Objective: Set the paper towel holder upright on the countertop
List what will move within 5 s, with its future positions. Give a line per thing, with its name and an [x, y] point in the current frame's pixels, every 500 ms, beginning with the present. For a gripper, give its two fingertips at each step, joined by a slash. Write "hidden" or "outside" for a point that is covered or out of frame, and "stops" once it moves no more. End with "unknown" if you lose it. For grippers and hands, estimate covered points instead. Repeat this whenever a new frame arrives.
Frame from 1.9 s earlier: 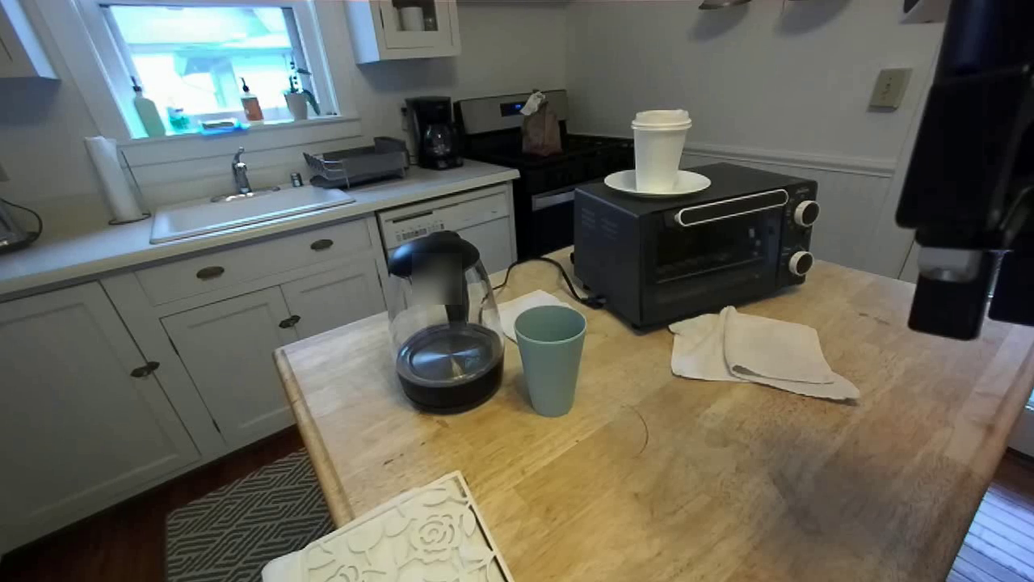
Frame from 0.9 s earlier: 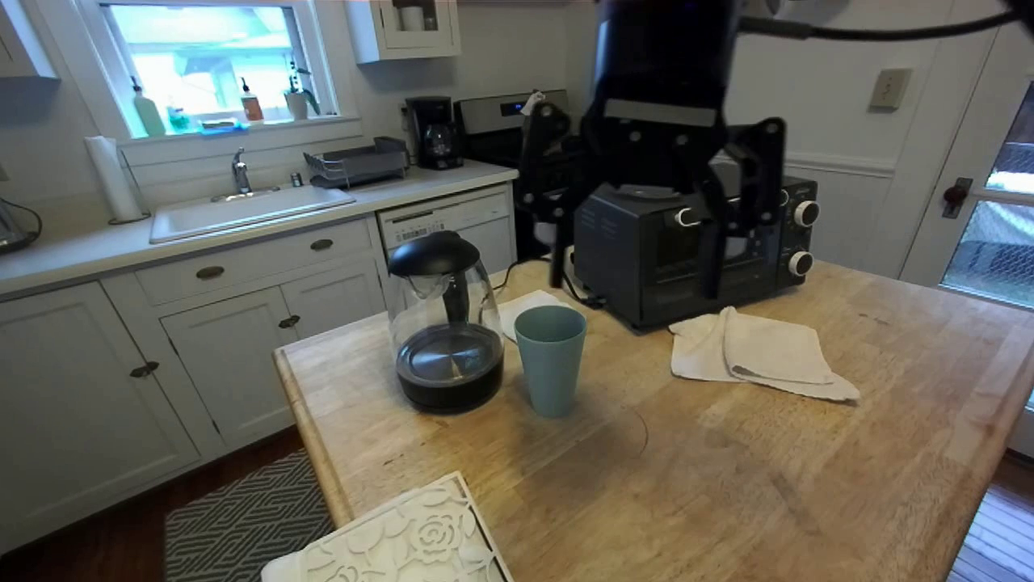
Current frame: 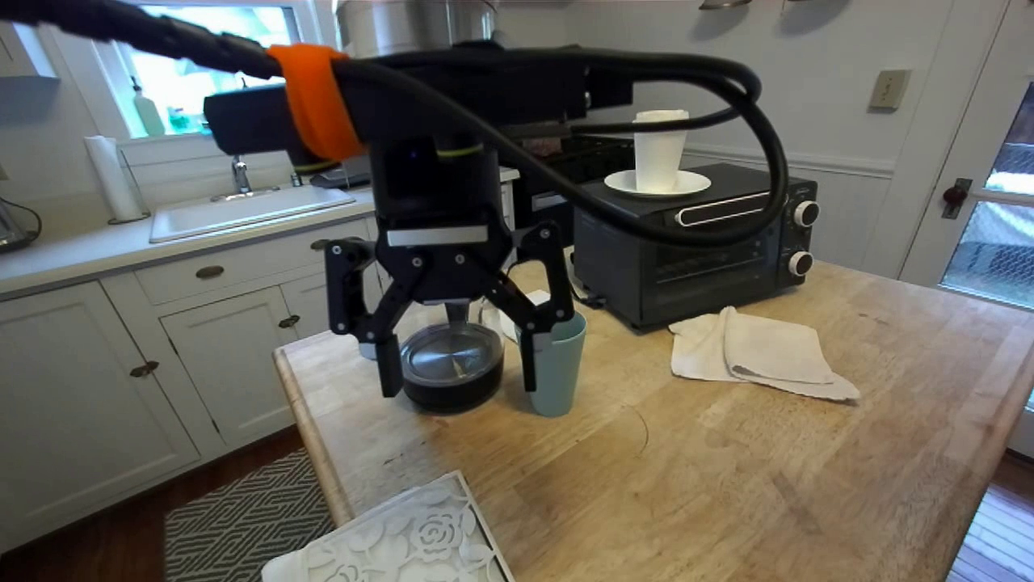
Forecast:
white floral napkin holder: [404, 566] [404, 566] [404, 566] [404, 566] [404, 566] [404, 566] [404, 566] [404, 566] [404, 566] [431, 556] [480, 521]
gripper: [527, 388]/[401, 393] [464, 425]/[350, 436] [446, 525]/[334, 564] [435, 536]/outside [408, 572]/outside [421, 580]/outside [421, 580]/outside [413, 572]/outside outside [439, 578]/outside [497, 545]/outside

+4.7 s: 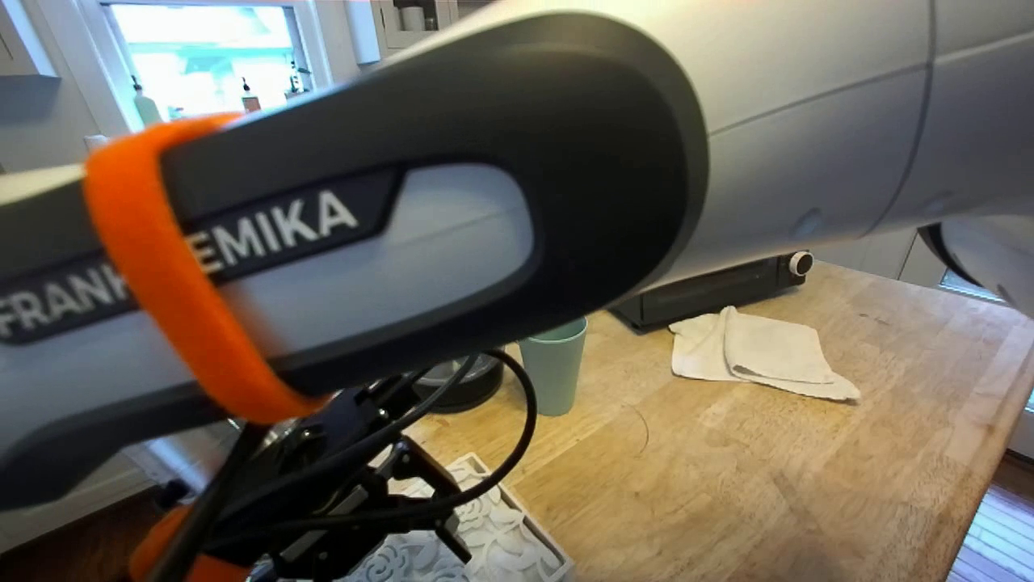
white floral napkin holder: [446, 551] [497, 506] [499, 508] [502, 506] [497, 506] [491, 506] [489, 506] [489, 506] [489, 506] hidden hidden
gripper: [465, 558]/outside [501, 548]/outside [504, 532]/outside [508, 526]/[501, 539] [519, 485]/[517, 489] [479, 410]/[475, 414] [459, 379]/[453, 383] [474, 452]/[425, 504] [465, 463]/[393, 549] [482, 471]/[423, 560] [493, 471]/[445, 559]

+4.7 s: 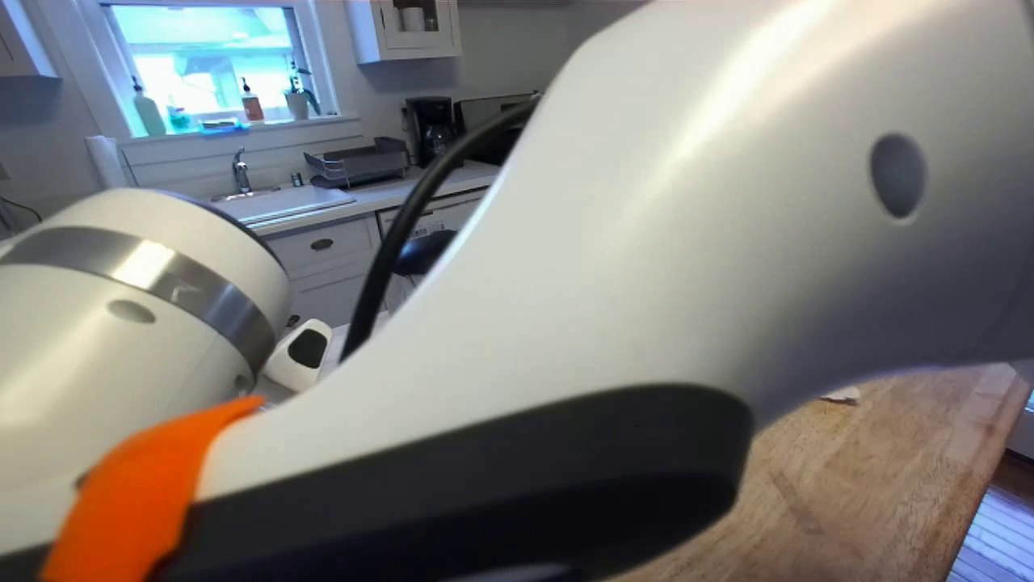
white floral napkin holder: hidden hidden hidden hidden hidden [523, 475] [510, 473] [493, 470] [484, 468] stops
gripper: [486, 474]/[432, 562] [505, 461]/[462, 548] [546, 450]/[525, 507] [553, 456]/[549, 468] [540, 445]/[539, 447] [519, 456]/[518, 459] [497, 419]/[494, 421] [477, 400]/[474, 401] [505, 389]/[484, 404] [571, 359]/[516, 413] [624, 359]/[563, 442]

